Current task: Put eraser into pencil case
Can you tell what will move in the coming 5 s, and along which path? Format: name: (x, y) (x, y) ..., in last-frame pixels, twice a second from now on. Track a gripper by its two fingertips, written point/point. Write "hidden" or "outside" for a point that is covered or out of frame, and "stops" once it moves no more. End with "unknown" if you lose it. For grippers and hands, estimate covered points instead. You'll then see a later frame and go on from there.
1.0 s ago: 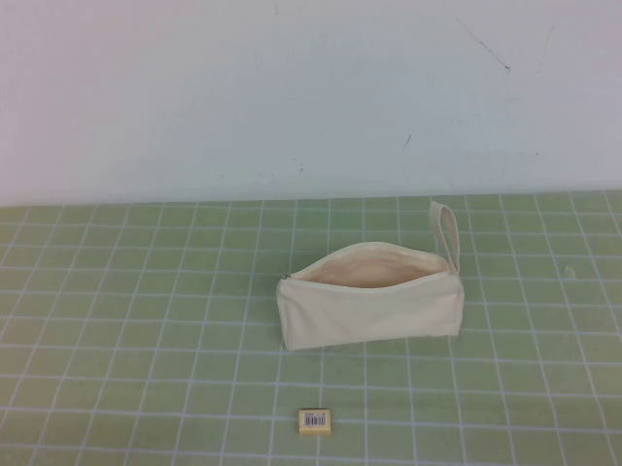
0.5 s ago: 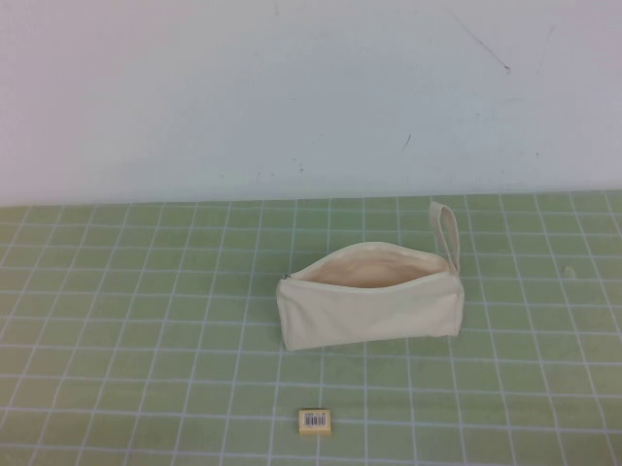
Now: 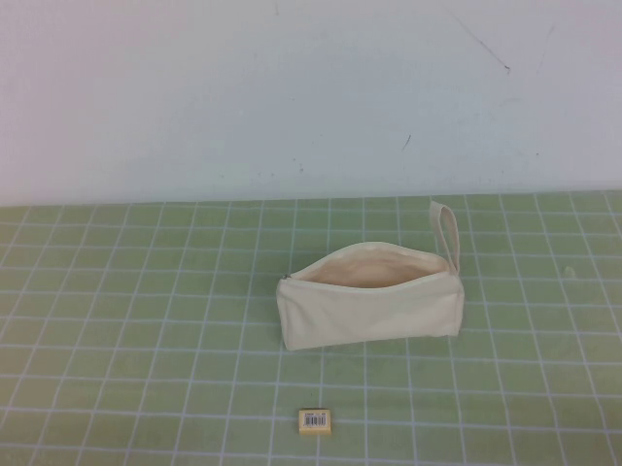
small yellow eraser with barcode: (315, 420) (315, 420) (315, 420) (315, 420) hidden hidden hidden hidden (371, 255) hidden hidden
robot's right gripper: outside outside outside (498, 428)/(498, 428) (355, 431)/(353, 395) (314, 440)/(314, 401) (321, 430)/(321, 410) (330, 334)/(334, 313) (373, 264)/(383, 248) (366, 265)/(383, 241) (424, 191)/(425, 191)

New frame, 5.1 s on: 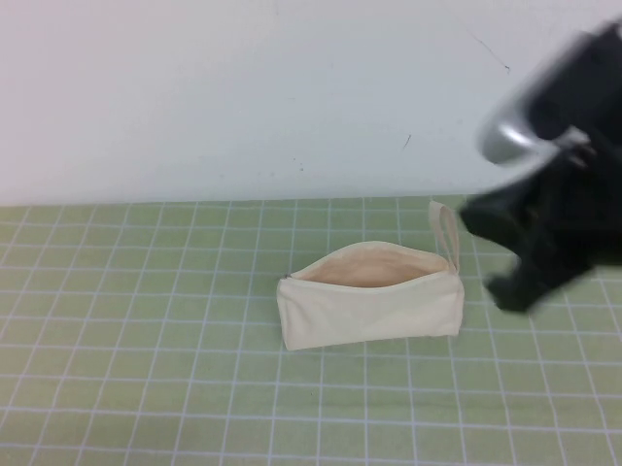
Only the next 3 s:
robot's right gripper: (467, 222)/(467, 221) outside outside outside outside outside outside

